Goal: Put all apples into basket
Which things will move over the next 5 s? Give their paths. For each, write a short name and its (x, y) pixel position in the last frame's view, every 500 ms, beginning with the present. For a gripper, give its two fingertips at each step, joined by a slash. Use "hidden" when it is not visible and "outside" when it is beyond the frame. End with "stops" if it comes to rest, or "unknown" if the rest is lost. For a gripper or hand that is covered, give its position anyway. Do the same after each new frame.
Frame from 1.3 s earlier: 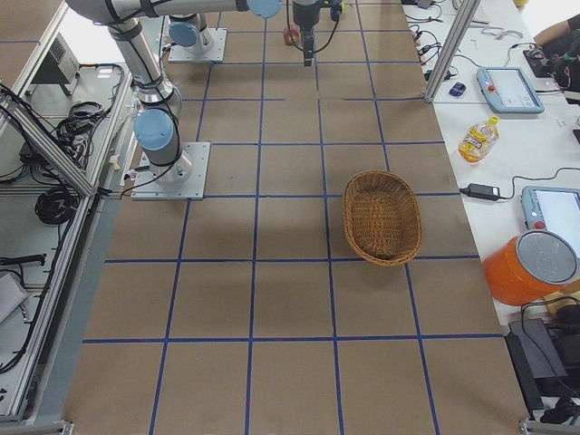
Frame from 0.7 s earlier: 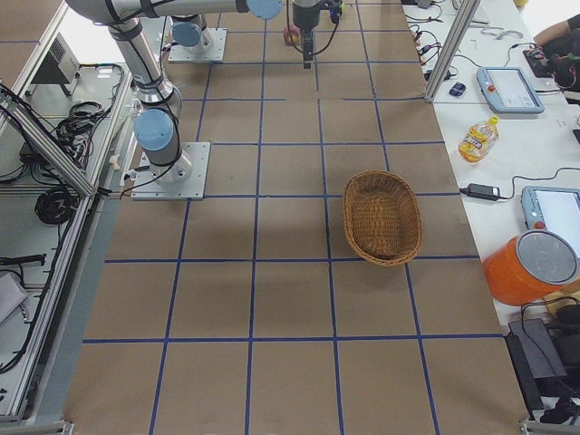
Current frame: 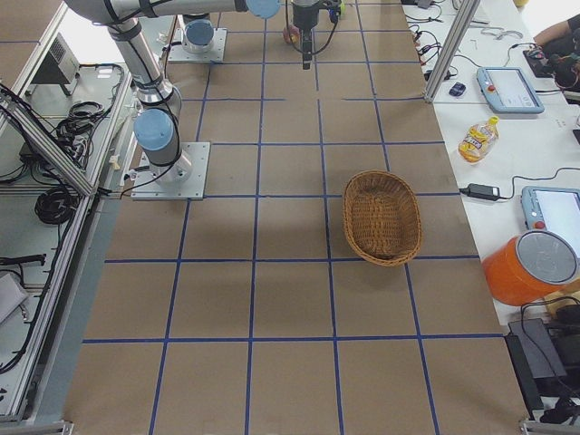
red-yellow apple: (292, 34) (294, 44) (296, 53) (297, 64) (298, 86) (299, 91) (300, 94) stops
robot's left gripper: (292, 16)/(292, 26) (289, 27)/(290, 36) (295, 31)/(297, 38) (297, 61)/(300, 69) (298, 85)/(301, 92) (305, 73)/(310, 83) (322, 25)/(324, 35) outside/(317, 7) (304, 0)/(308, 9) (301, 10)/(305, 18) (302, 14)/(305, 22)
robot's right gripper: (304, 53)/(306, 70) (300, 52)/(302, 70) (299, 52)/(301, 70) (298, 53)/(300, 70) (298, 52)/(300, 70) (298, 52)/(299, 70) (297, 76)/(298, 94) (300, 91)/(303, 108) (300, 80)/(301, 95) (300, 82)/(302, 95) (300, 88)/(303, 101)

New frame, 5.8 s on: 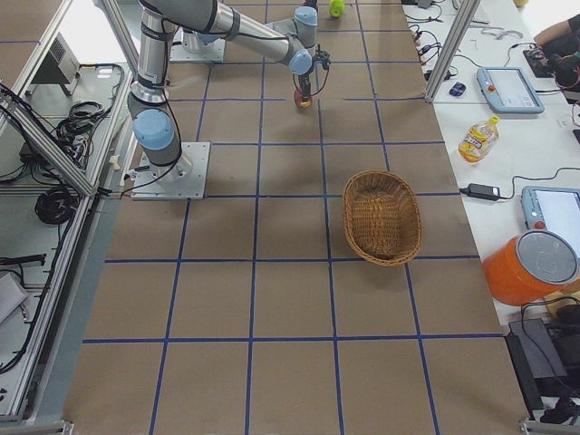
red-yellow apple: (303, 98) (331, 105) (359, 141) (376, 171) (378, 192) (386, 207) (395, 223) (400, 232) stops
dark red apple: hidden hidden hidden (326, 19) (330, 28) hidden hidden hidden hidden (317, 92) (317, 92)
robot's left gripper: (306, 11)/(309, 18) (319, 6)/(322, 13) (323, 13)/(326, 21) (322, 17)/(324, 25) (328, 33)/(330, 42) (320, 67)/(322, 77) (315, 87)/(317, 98) (319, 76)/(322, 88) (321, 31)/(323, 44) outside/(326, 10) outside/(327, 5)
robot's right gripper: (302, 93)/(304, 103) (333, 97)/(335, 108) (364, 136)/(370, 149) (377, 162)/(386, 177) (377, 167)/(386, 184) (375, 163)/(384, 181) (367, 154)/(375, 173) (363, 137)/(374, 157) (360, 111)/(372, 131) (352, 81)/(361, 98) (340, 69)/(345, 85)

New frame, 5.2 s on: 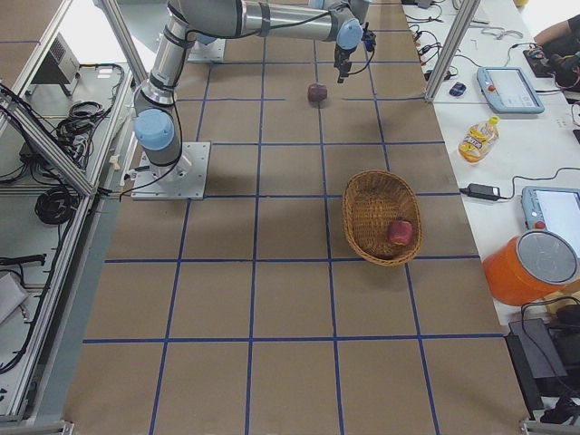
dark red apple: (317, 92) (317, 92) (318, 92) (322, 90) (337, 96) (353, 126) (366, 165) (377, 201) (375, 212) (374, 224) (371, 227)
green apple: hidden hidden (335, 7) (325, 8) (320, 17) (318, 38) (316, 64) (314, 87) hidden hidden hidden
robot's left gripper: outside/(328, 6) (334, 2)/(332, 12) outside/(332, 7) (321, 5)/(322, 9) (316, 14)/(318, 19) (317, 36)/(321, 43) (316, 66)/(320, 74) (309, 84)/(312, 93) (322, 67)/(328, 78) (324, 28)/(326, 39) (316, 5)/(314, 15)
robot's right gripper: (336, 68)/(339, 83) (324, 79)/(326, 93) (315, 89)/(317, 103) (315, 89)/(317, 100) (332, 90)/(336, 103) (357, 121)/(368, 135) (369, 176)/(382, 192) (371, 195)/(384, 212) (369, 192)/(385, 213) (361, 161)/(375, 182) (354, 109)/(363, 128)

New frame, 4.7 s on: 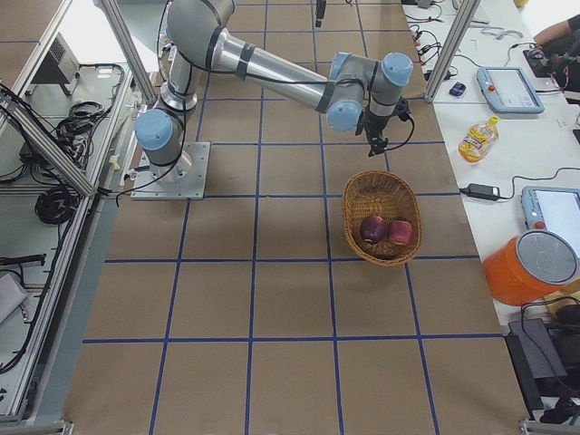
green apple: hidden (311, 91) (311, 91) (311, 91) (311, 91) (321, 91) (336, 91) (356, 129) (377, 168) (386, 189) (389, 201)
robot's left gripper: (318, 15)/(318, 26) outside/(310, 9) outside/(308, 3) stops
robot's right gripper: (358, 135)/(370, 155) (346, 88)/(351, 106) (328, 69)/(330, 84) (318, 76)/(321, 90) (311, 85)/(314, 100) (314, 88)/(316, 99) (335, 90)/(339, 102) (362, 117)/(372, 131) (379, 168)/(393, 182) (379, 182)/(395, 199) (369, 165)/(384, 186)

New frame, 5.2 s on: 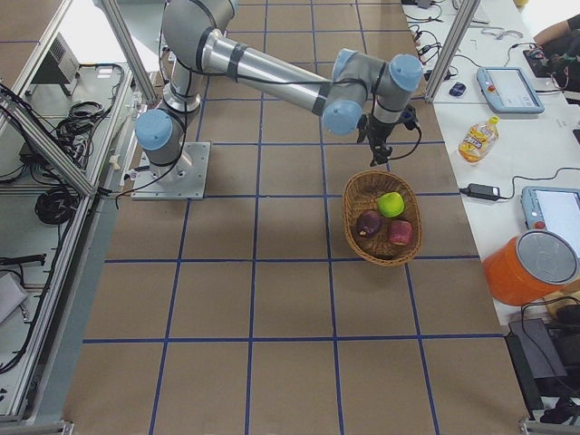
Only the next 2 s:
robot's right gripper: (361, 145)/(373, 167) (334, 74)/(341, 94) (316, 33)/(320, 51) (316, 37)/(319, 56) (315, 37)/(314, 56)

